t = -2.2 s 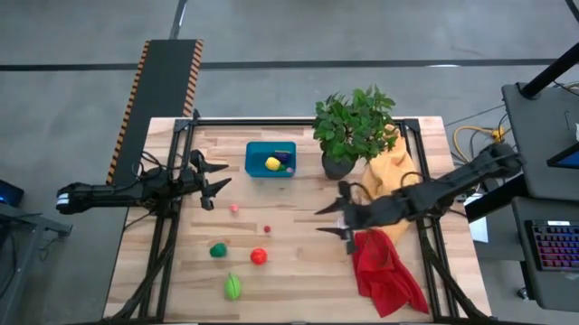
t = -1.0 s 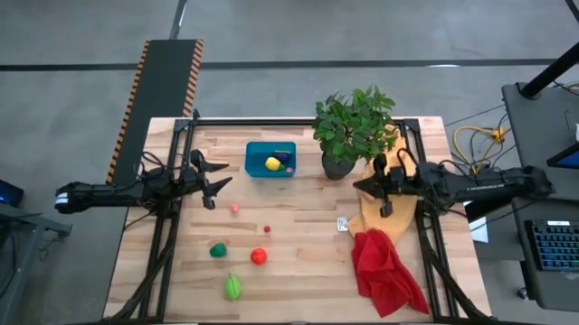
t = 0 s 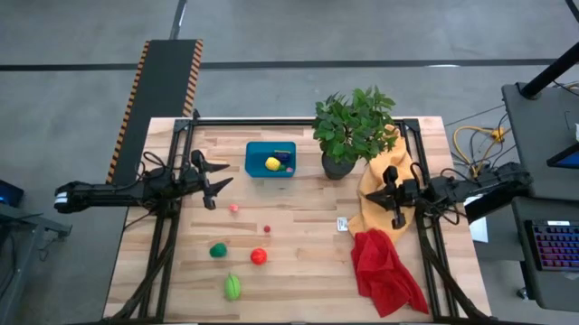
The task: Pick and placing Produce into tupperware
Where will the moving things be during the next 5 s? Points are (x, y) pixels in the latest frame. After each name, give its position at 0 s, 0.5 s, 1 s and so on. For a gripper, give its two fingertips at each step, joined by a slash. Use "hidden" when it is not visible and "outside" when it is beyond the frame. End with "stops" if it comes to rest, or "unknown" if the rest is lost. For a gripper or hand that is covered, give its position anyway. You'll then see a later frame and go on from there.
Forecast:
small pink toy fruit: (234, 208) (234, 208) (234, 208) (234, 208) (234, 208) (234, 207) (234, 206) (234, 206) (240, 199) (250, 189) (253, 175)
robot's left gripper: (230, 167)/(233, 178) (231, 168)/(234, 179) (239, 184)/(238, 201) (238, 197)/(236, 213) (237, 199)/(237, 214) (238, 201)/(238, 213) (238, 203)/(238, 211) (238, 207)/(238, 209) (244, 203)/(244, 206) (254, 189)/(254, 191) (256, 164)/(257, 166)
robot's right gripper: (366, 196)/(366, 196) (365, 196)/(365, 196) (365, 192)/(365, 192) (369, 183)/(369, 183) stops

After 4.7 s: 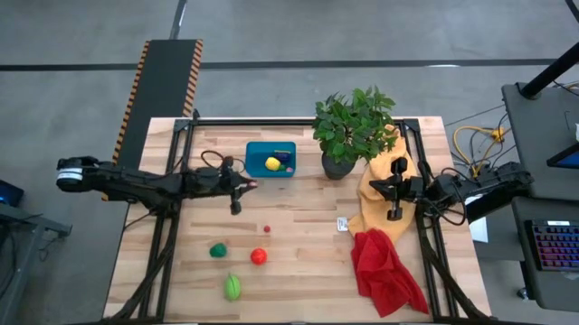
small pink toy fruit: (253, 184) (253, 168) (255, 167) (260, 168) stops
small red toy berry: (267, 229) (267, 229) (267, 229) (267, 229) (267, 229) (267, 229) (267, 229) (267, 229) (266, 229) (264, 208) (261, 187)
robot's left gripper: (257, 180)/(257, 183) (256, 162)/(258, 164) (259, 161)/(262, 166) (265, 169)/(266, 182) (264, 201)/(260, 214) (267, 217)/(262, 229) (271, 223)/(267, 234) (273, 224)/(268, 236) (271, 227)/(269, 233) (271, 228)/(270, 232) (273, 206)/(272, 211)

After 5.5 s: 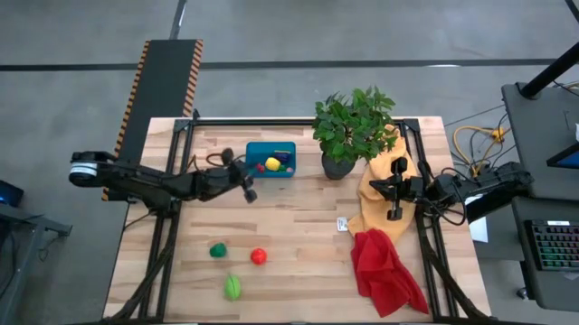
robot's left gripper: (259, 162)/(262, 166) (254, 156)/(257, 160) (255, 159)/(258, 163) (256, 159)/(260, 164) (257, 158)/(263, 168) (264, 175)/(266, 189) (249, 195)/(250, 209) (221, 204)/(226, 216) (218, 214)/(222, 227) (213, 234)/(221, 247) (215, 242)/(223, 257)

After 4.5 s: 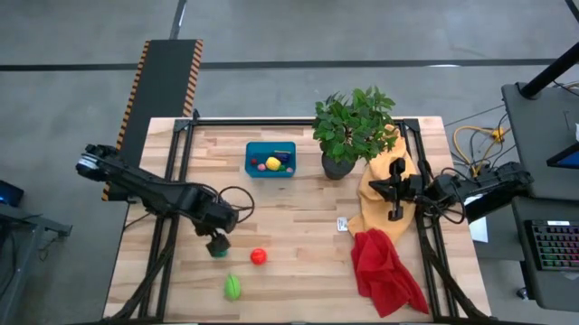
robot's left gripper: (213, 234)/(221, 247) (215, 242)/(223, 257) (218, 243)/(225, 259) (218, 246)/(224, 262) (220, 243)/(225, 259) (221, 244)/(224, 255) (222, 242)/(226, 253) (241, 219)/(246, 229) (266, 175)/(272, 185) (262, 149)/(268, 158) (257, 145)/(265, 154)

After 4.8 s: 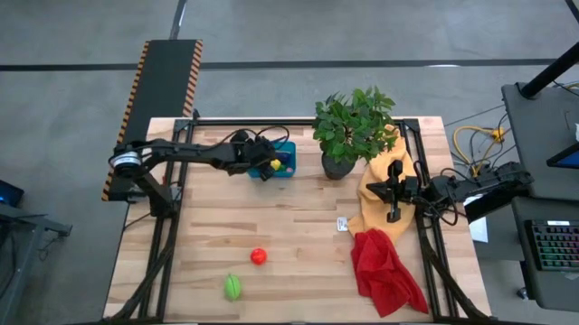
robot's left gripper: (259, 146)/(266, 154) (258, 142)/(266, 154) (261, 140)/(270, 153) (260, 179)/(254, 196) (264, 158)/(262, 178) (288, 168)/(284, 197) (277, 209)/(272, 235) (263, 235)/(258, 260) (263, 244)/(260, 268) stops

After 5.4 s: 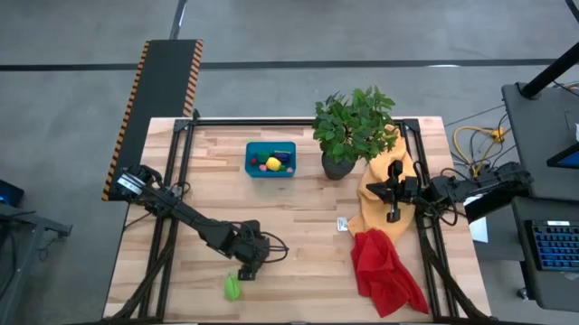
robot's left gripper: (264, 246)/(263, 264) (264, 247)/(263, 262) (271, 231)/(270, 245) (274, 180)/(276, 195) (261, 147)/(266, 160) (257, 151)/(262, 164) (261, 151)/(266, 167) (260, 173)/(261, 191) (239, 198)/(244, 215) (230, 229)/(241, 241) (227, 256)/(244, 263)

